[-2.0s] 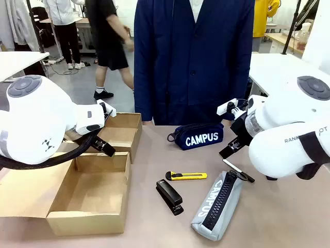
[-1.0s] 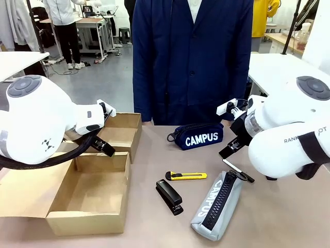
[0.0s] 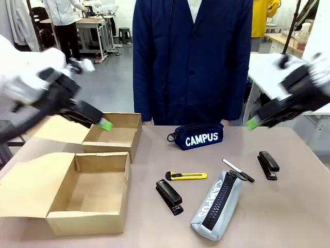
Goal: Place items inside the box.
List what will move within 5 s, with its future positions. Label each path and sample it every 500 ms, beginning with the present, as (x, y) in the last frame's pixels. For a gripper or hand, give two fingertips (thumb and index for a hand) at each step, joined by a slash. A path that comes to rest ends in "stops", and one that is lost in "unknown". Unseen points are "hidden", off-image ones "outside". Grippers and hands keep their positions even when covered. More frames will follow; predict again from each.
light gray CAMPUS pencil case: (217, 205) (217, 205) (217, 205) (217, 205) (217, 205) (217, 205) (217, 190) (152, 134) (117, 123) (112, 129) (112, 132)
hand on the left: (153, 132)/(148, 139) (153, 132)/(148, 139) (152, 132)/(147, 139) (158, 127)/(154, 135) (185, 104)/(187, 112) (228, 171)/(225, 191) (229, 177)/(216, 198) (153, 117)/(144, 130) (115, 109)/(113, 117) (114, 125)/(112, 131) (115, 134)/(113, 140)
robot's left gripper: (108, 126)/(92, 124) outside outside outside stops
robot's right gripper: (270, 125)/(252, 124) outside outside outside outside (311, 133)/(282, 129) (329, 135)/(301, 128) outside/(322, 126) (295, 131)/(269, 130) (291, 131)/(264, 131) (288, 131)/(261, 132)

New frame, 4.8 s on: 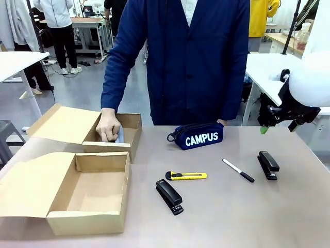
yellow utility knife: (186, 176) (186, 176) (186, 176) (186, 176) (186, 176) (186, 176) (186, 176) (186, 176) (187, 176) (186, 163) (172, 142)
black stapler: (268, 165) (268, 165) (268, 165) (268, 165) (269, 165) (269, 165) (270, 165) (288, 159) (311, 151) (298, 150) (238, 164)
hand on the left: (115, 133)/(113, 139) (115, 135)/(112, 142) (120, 97)/(116, 104) (129, 112)/(124, 119) (137, 126)/(131, 134) (142, 129)/(136, 137) (146, 128)/(141, 137) (162, 143)/(160, 152) (181, 162)/(182, 171) (190, 160)/(193, 170) (175, 139)/(175, 150)
hand on the right: (217, 132)/(221, 140) (214, 131)/(219, 139) (212, 131)/(217, 139) (213, 131)/(217, 138) (214, 130)/(218, 138) (215, 130)/(219, 138) (217, 131)/(221, 139) (219, 130)/(224, 138) (222, 128)/(226, 136) stops
robot's right gripper: (288, 131)/(262, 131) (289, 138)/(263, 138) (292, 158)/(267, 157) (289, 169)/(264, 167) (280, 168)/(261, 167) (277, 168)/(262, 168) (272, 168)/(264, 168) (279, 158)/(270, 157) outside/(326, 155) (315, 155)/(304, 153) (272, 156)/(261, 155)

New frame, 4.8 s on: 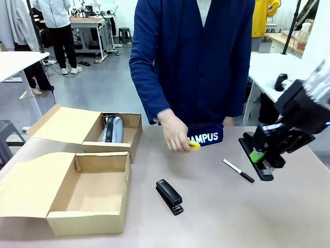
yellow utility knife: (184, 143) (153, 140) (121, 137) (102, 137) (102, 138) hidden hidden hidden hidden hidden (100, 137)
black stapler: (259, 157) (206, 175) (153, 194) (121, 204) (117, 193) (110, 180) (112, 187) (114, 195) (114, 198) stops
hand on the left: (188, 141)/(188, 151) (156, 137)/(155, 147) (125, 133)/(123, 143) (108, 132)/(104, 141) (110, 134)/(104, 141) (108, 134)/(102, 141) outside outside outside outside outside
robot's right gripper: (263, 160)/(253, 159) (283, 150)/(272, 149) (179, 184)/(167, 182) (126, 204)/(113, 203) (122, 193)/(110, 192) (107, 182)/(95, 181) (103, 185)/(92, 184) (112, 184)/(85, 183) (112, 184)/(81, 181) (115, 172)/(81, 169) (192, 173)/(161, 159)

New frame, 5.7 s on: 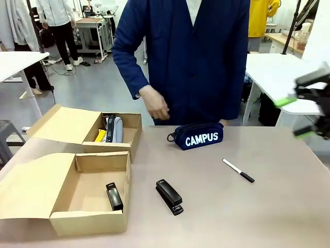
black stapler: (170, 197) (170, 197) (177, 174) (141, 126) (129, 130) (128, 135) stops
hand on the left: (168, 110)/(168, 118) (175, 175)/(180, 187) (182, 170)/(183, 184) (145, 126)/(138, 135) (134, 129)/(124, 136) (149, 109)/(145, 113) outside outside outside outside (148, 128)/(142, 137)
hand on the right: (219, 132)/(223, 139) (221, 128)/(226, 136) (222, 128)/(226, 136) (221, 132)/(225, 140) (218, 132)/(222, 140) (212, 132)/(216, 140) (207, 130)/(212, 137) (208, 130)/(212, 137) (217, 133)/(224, 142) (229, 138)/(239, 148) (229, 152)/(242, 162)
robot's right gripper: (293, 135)/(276, 106) outside outside outside outside outside/(319, 133) (265, 149)/(245, 146) (266, 142)/(249, 143) (222, 103)/(219, 114) (200, 108)/(209, 120) (193, 109)/(203, 121)

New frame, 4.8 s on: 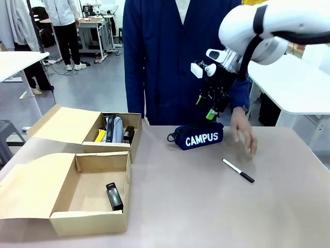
white pen with black cap: (239, 171) (239, 171) (235, 163) (209, 138) (159, 103) (119, 117) (120, 130) (121, 134) (122, 136) stops
hand on the left: (147, 128)/(141, 137) (148, 128)/(142, 137) (151, 127)/(146, 135) (154, 119)/(153, 126) (154, 102)/(159, 109) (121, 115)/(118, 120) (124, 130)/(119, 134) (123, 133)/(121, 138) (122, 136)/(121, 140) (122, 137)/(121, 141) (124, 112)/(124, 118)
hand on the right: (236, 141)/(247, 151) (227, 162)/(241, 173) (229, 162)/(239, 171) (207, 136)/(212, 143) (159, 99)/(159, 105) (207, 124)/(211, 131) (216, 127)/(220, 134) stops
robot's right gripper: (199, 107)/(207, 119) (170, 135)/(189, 152) (192, 146)/(238, 157) (190, 138)/(230, 150) (203, 99)/(213, 118) (262, 83)/(254, 102) (313, 94)/(295, 112) (245, 101)/(239, 118) (210, 112)/(213, 127) (204, 114)/(208, 129) (199, 117)/(204, 132)

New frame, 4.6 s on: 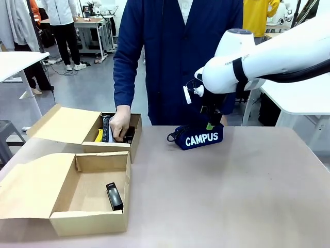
navy CAMPUS pencil case: (199, 136) (199, 136) (199, 136) (199, 136) (200, 137) (204, 135) (225, 132) (253, 142) (234, 152) (220, 159) (250, 152)
cardboard box with hinged lid: (92, 132) (92, 132) (92, 132) (92, 132) (92, 132) (92, 132) (92, 132) (92, 132) (92, 132) (95, 133) (102, 133)
hand on the left: (122, 137)/(121, 142) (125, 106)/(125, 113) (136, 114)/(133, 121) (146, 127)/(139, 136) (144, 128)/(138, 136) outside outside outside (108, 110)/(106, 119) (91, 101)/(93, 109) (112, 105)/(110, 108)
hand on the right: (217, 127)/(221, 135) (217, 127)/(221, 135) (215, 127)/(219, 135) (213, 128)/(218, 135) (211, 128)/(215, 135) (211, 128)/(215, 135) outside (183, 119)/(188, 129) (113, 114)/(113, 129) (72, 123)/(67, 141) (97, 124)/(95, 137)
robot's right gripper: (203, 114)/(207, 129) (199, 118)/(203, 132) (201, 127)/(206, 141) (201, 133)/(204, 141) (199, 132)/(201, 139) (202, 133)/(202, 135) (224, 126)/(224, 127) (257, 138)/(257, 140) (232, 154)/(232, 156) (211, 149)/(209, 150) (302, 138)/(299, 137)

